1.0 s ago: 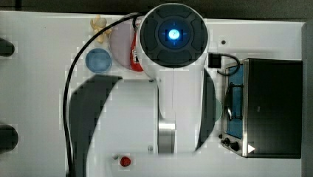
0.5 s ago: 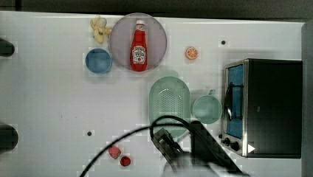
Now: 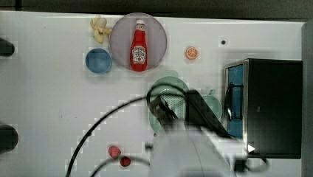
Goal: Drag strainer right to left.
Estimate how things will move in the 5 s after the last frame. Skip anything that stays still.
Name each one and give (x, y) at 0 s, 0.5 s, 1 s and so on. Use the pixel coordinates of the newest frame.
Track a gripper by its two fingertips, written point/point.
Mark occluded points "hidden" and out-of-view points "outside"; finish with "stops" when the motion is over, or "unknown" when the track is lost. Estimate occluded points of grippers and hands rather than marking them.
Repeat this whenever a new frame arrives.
green oval strainer: (170, 107) (170, 107) (170, 107) (169, 108) (166, 109) (157, 105) (140, 106) (116, 106) (101, 106) (86, 106) (70, 108)
gripper: (183, 138)/(162, 107) (163, 127)/(155, 106) (161, 119)/(158, 98) (162, 112)/(160, 93) (153, 119)/(151, 100) (144, 116)/(144, 96) (124, 117)/(125, 98) (102, 116)/(101, 97) (85, 114)/(83, 94) (72, 114)/(73, 94) (65, 117)/(66, 97)

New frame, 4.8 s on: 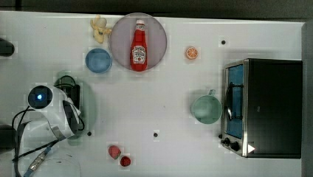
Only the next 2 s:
green oval strainer: (75, 108) (64, 108) (65, 107) stops
gripper: (69, 115)/(70, 95) (57, 114)/(58, 95) (58, 119)/(57, 100) (68, 98)/(60, 75) (158, 80)/(139, 48)

